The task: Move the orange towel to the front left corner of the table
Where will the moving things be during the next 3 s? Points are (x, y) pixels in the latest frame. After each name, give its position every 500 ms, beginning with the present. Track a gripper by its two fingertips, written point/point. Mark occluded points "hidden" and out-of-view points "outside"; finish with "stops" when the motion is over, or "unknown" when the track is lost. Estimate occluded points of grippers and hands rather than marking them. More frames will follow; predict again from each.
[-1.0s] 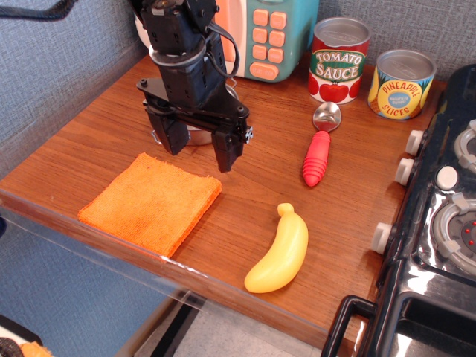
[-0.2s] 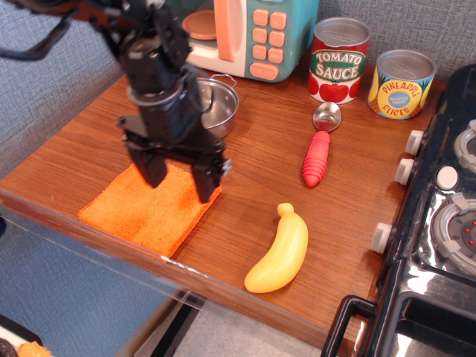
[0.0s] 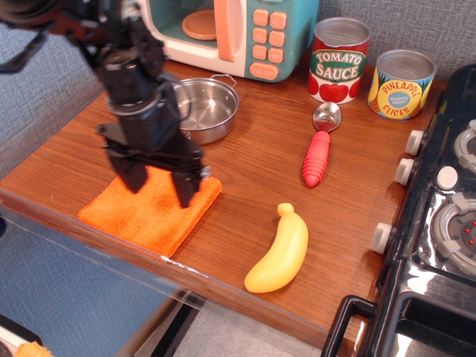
orange towel: (151, 205) (151, 205) (152, 202) (127, 179) (79, 158) (76, 166) (76, 178)
black robot gripper: (136, 191)/(186, 207) (119, 206)/(162, 223) (118, 204)/(159, 223) (91, 183)/(132, 199) (45, 167)/(86, 177) (39, 166)/(81, 177) (19, 132)/(68, 141)

